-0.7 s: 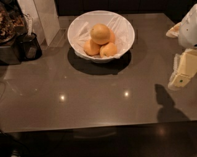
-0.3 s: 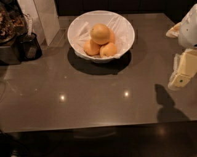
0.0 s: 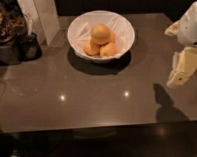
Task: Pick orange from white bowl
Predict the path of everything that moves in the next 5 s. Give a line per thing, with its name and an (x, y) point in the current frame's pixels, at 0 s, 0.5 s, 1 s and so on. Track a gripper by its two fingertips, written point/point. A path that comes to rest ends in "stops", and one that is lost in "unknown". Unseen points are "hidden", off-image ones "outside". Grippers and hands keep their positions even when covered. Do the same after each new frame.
robot gripper: (171, 85)/(166, 32) (158, 67)/(150, 17) (149, 57)/(141, 9) (143, 49)/(137, 5) (136, 46)/(130, 4) (129, 44)/(121, 5) (121, 43)/(113, 6) (115, 40)/(108, 6) (111, 41)/(104, 9) (106, 44)/(101, 15) (102, 46)/(97, 21)

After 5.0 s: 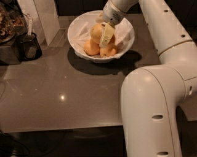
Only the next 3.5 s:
orange: (100, 34) (100, 33) (99, 33) (99, 33) (99, 32) (105, 27) (114, 25) (119, 25)
robot gripper: (102, 46)/(97, 21) (99, 44)/(96, 24) (97, 43)/(96, 25) (97, 43)/(96, 25) (97, 42)/(96, 25) (103, 38)/(102, 18) (110, 37)/(109, 14) (113, 39)/(113, 13)

